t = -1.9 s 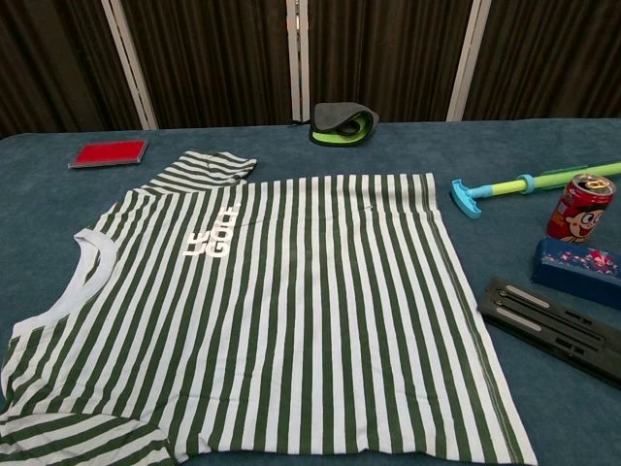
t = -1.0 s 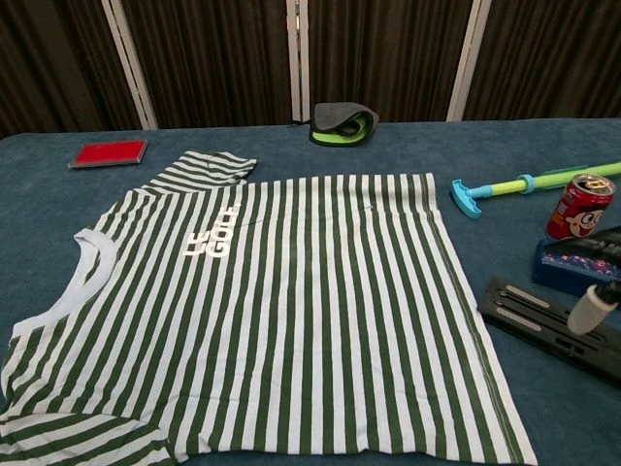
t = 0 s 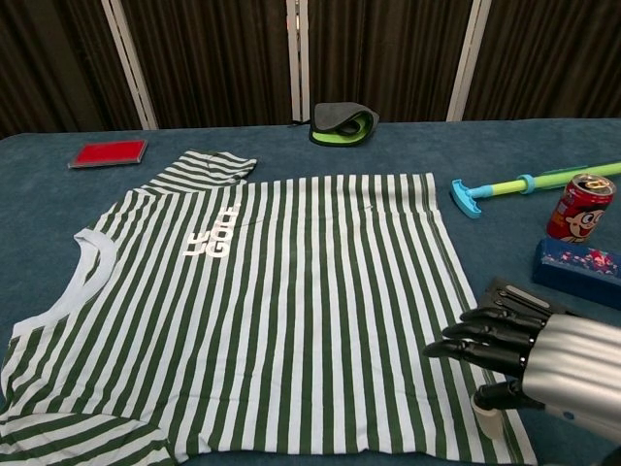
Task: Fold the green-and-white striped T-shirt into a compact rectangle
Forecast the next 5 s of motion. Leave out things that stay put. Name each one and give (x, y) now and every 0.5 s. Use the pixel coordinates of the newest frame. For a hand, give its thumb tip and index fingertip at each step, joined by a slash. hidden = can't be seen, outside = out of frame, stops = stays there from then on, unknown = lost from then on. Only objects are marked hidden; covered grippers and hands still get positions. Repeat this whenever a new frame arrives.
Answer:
left robot hand: outside outside outside outside (0, 315)/(10, 282) (0, 420)/(15, 390) (0, 463)/(7, 437) (0, 464)/(23, 443) (0, 464)/(30, 441) (0, 464)/(36, 439) (2, 457)/(38, 444)
right robot hand: (568, 464)/(493, 435) (548, 464)/(488, 440) (515, 440)/(489, 431) (505, 431)/(484, 424) (495, 421)/(478, 417) (490, 413)/(475, 410) (492, 409)/(477, 407) (495, 406)/(479, 404) stops

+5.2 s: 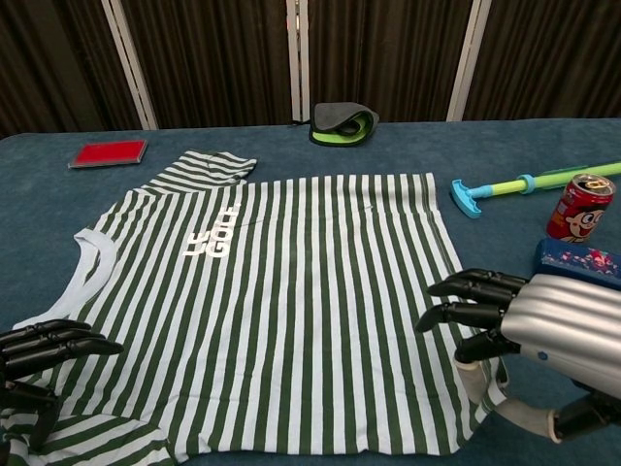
green-and-white striped T-shirt: (260, 316) (260, 317) (260, 331) (260, 353) (260, 369) (260, 379) (260, 384) (260, 387) (260, 382) (258, 370) (257, 337)
left robot hand: (4, 451)/(35, 448) (0, 439)/(31, 434) (0, 463)/(2, 455) (0, 464)/(0, 464) (0, 464)/(0, 464) (0, 464)/(0, 464) (0, 464)/(0, 464) (0, 464)/(0, 464) (0, 454)/(0, 450) (0, 424)/(0, 411) (18, 307)/(38, 303)
right robot hand: (494, 404)/(477, 401) (498, 417)/(480, 413) (529, 443)/(504, 440) (563, 464)/(534, 464) (585, 464)/(556, 464) (599, 464)/(570, 464) (608, 464)/(579, 464) (611, 464)/(582, 464) (598, 453)/(570, 454) (566, 422)/(540, 424) (502, 315)/(483, 320)

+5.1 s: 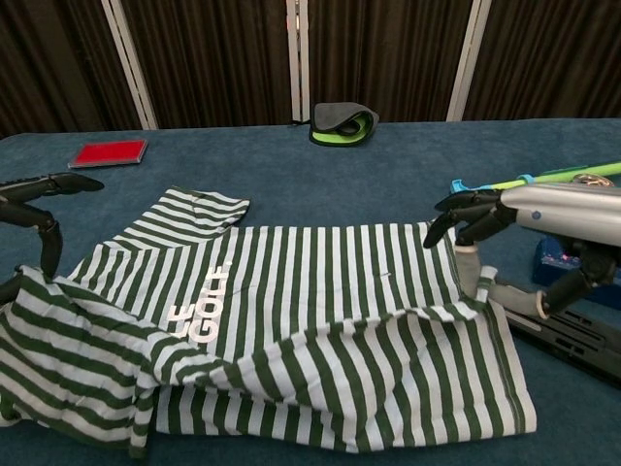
green-and-white striped T-shirt: (256, 330) (252, 308) (251, 296) (253, 290) (254, 287) (257, 286) stops
left robot hand: (22, 280)/(48, 278) (61, 232)/(82, 228) (85, 212)/(104, 207) (101, 206)/(118, 201) (111, 203)/(126, 198) (115, 203)/(130, 198) (118, 203)/(133, 198) (115, 208)/(132, 202) (114, 222)/(125, 174) (91, 198)/(100, 124) (110, 170)/(123, 99)
right robot hand: (487, 289)/(471, 295) (461, 232)/(450, 236) (448, 215)/(440, 218) (441, 213)/(434, 216) (434, 218)/(429, 216) (423, 215)/(404, 189) (429, 210)/(408, 170) (434, 193)/(404, 144) (507, 198)/(459, 133) (590, 169)/(558, 89) outside

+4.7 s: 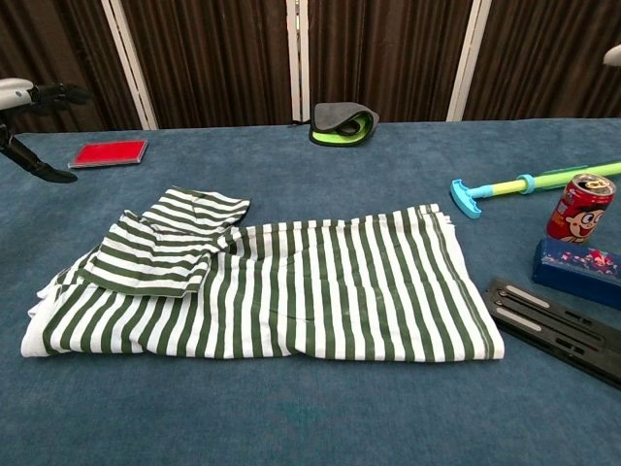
left robot hand: (77, 179)/(85, 101) (133, 165)/(147, 97) (193, 187)/(209, 124) (267, 206)/(292, 134) (274, 230)/(302, 159) (270, 236)/(290, 170) (271, 241)/(286, 177) (271, 228)/(285, 165) (250, 204)/(263, 144) (224, 192)/(235, 144) (208, 201)/(222, 170)

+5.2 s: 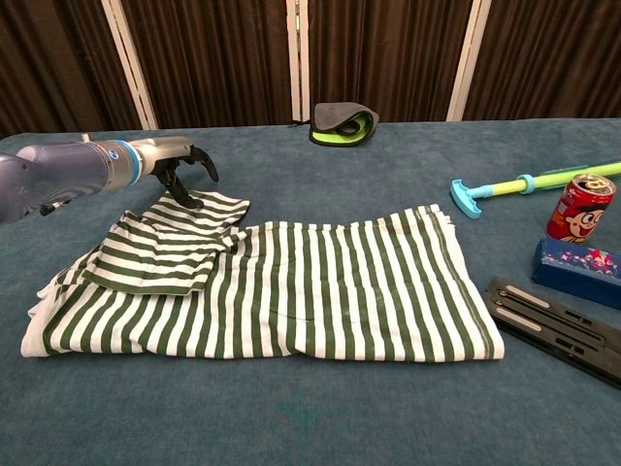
left robot hand: (202, 205)/(216, 181) (195, 210)/(205, 191) (192, 213)/(198, 194) (195, 208)/(192, 193) (190, 204)/(181, 190) (171, 209)/(160, 195) (144, 232)/(130, 218) (124, 251)/(143, 208) (99, 255)/(161, 172) (65, 232)/(129, 160) (59, 255)/(131, 199)

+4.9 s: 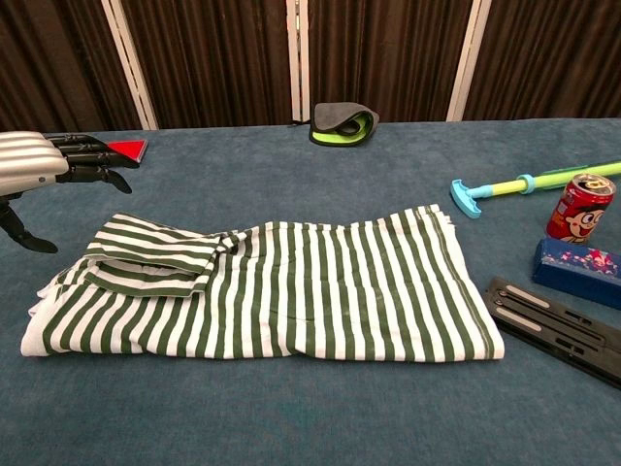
green-and-white striped T-shirt: (264, 290) (264, 290) (264, 290) (264, 290) (264, 290) (266, 290) (267, 290) (263, 290) (229, 287) (159, 280) (149, 279)
left robot hand: (57, 249)/(131, 192) (65, 275)/(132, 226) (69, 282)/(134, 239) (54, 284)/(132, 235) (63, 284)/(136, 245) (83, 270)/(131, 250) (89, 268)/(124, 255) (83, 265)/(116, 253) (47, 256)/(79, 243) (2, 236)/(19, 226) (10, 201)/(37, 204)

